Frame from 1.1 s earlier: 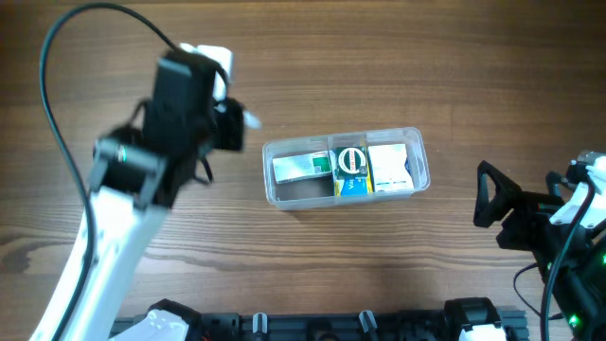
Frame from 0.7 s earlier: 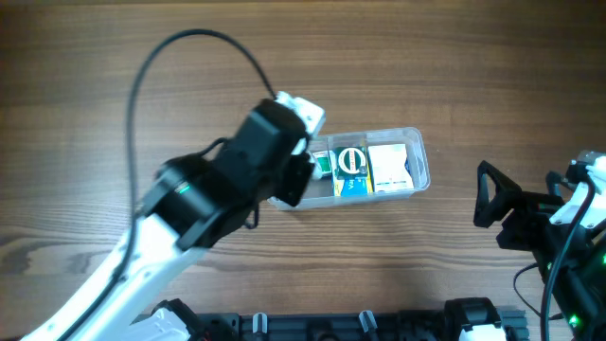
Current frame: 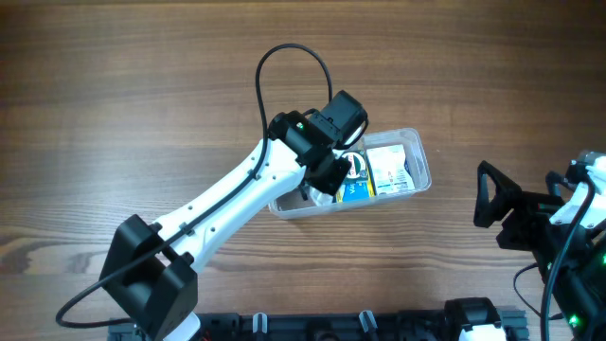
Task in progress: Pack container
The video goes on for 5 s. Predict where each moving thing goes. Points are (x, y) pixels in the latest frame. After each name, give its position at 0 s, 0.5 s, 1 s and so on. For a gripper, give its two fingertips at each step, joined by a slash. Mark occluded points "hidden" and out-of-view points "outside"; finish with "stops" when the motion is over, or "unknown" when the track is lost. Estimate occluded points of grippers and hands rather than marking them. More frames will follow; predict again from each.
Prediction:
small clear bottle: (320, 189) (326, 184) (329, 180) stops
robot's left gripper: (320, 174)/(329, 179) (322, 162)/(343, 177) (243, 109)/(302, 132) (80, 233)/(144, 209) (117, 228)/(172, 205) (119, 167)/(162, 148) (152, 186)/(193, 175) (159, 188)/(199, 179) stops
robot's right gripper: (484, 165)/(547, 174) (484, 165)/(547, 174) (484, 165)/(547, 174) (484, 165)/(547, 174) (484, 165)/(547, 174) (484, 165)/(547, 174) (484, 165)/(547, 174) (484, 165)/(547, 174) (484, 165)/(547, 174) (482, 136)/(555, 133) (431, 181)/(484, 175)

